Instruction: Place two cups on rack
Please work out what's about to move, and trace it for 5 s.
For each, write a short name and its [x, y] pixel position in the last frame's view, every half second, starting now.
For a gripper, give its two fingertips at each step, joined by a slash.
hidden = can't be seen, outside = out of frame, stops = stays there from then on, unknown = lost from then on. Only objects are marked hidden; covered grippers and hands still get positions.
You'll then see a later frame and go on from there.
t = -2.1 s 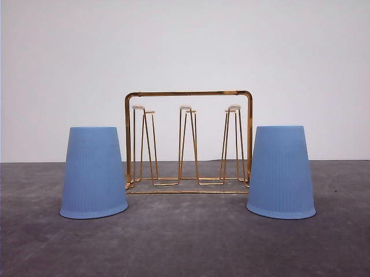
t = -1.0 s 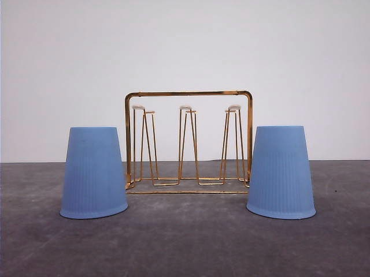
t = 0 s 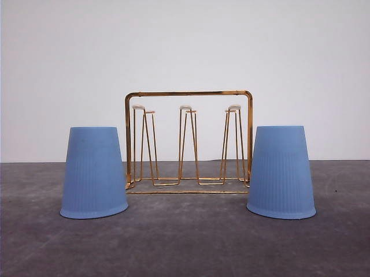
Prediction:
blue ribbed cup: [94, 173] [94, 173] [92, 171] [90, 142] [114, 61] [123, 92] [132, 124] [136, 136] stops
blue ribbed cup: [281, 172] [281, 172] [281, 172] [281, 172] [281, 172] [281, 172] [281, 172] [281, 172] [281, 172] [285, 168] [290, 130]
left gripper: outside [76, 88]/[114, 72] [79, 159]/[128, 157] [76, 140]/[121, 139] [96, 63]/[138, 59] [102, 83]/[142, 78] [109, 104]/[146, 96] [104, 68]/[136, 50] [53, 62]/[90, 40] [16, 81]/[59, 61] [16, 81]/[59, 61]
right gripper: outside outside outside outside outside outside outside outside [290, 89]/[327, 106] [254, 144]/[298, 147] [262, 125]/[306, 127]

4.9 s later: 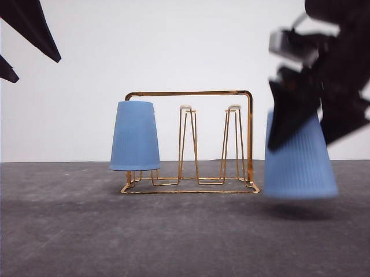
blue ribbed cup: [299, 154] [253, 35] [238, 121] [237, 136] stops
left gripper: [16, 81]/[59, 61] [16, 81]/[59, 61] [16, 81]/[59, 61] [16, 81]/[59, 61] [7, 81]/[31, 60] [0, 83]/[0, 63] outside outside outside outside outside
right gripper: [269, 149]/[315, 149] [233, 29]/[271, 39] [218, 119]/[254, 119] [221, 114]/[260, 121] [256, 95]/[297, 108] [287, 77]/[331, 98] [308, 93]/[319, 99] [310, 95]/[317, 98] [310, 95]/[317, 98] [310, 94]/[316, 97] outside

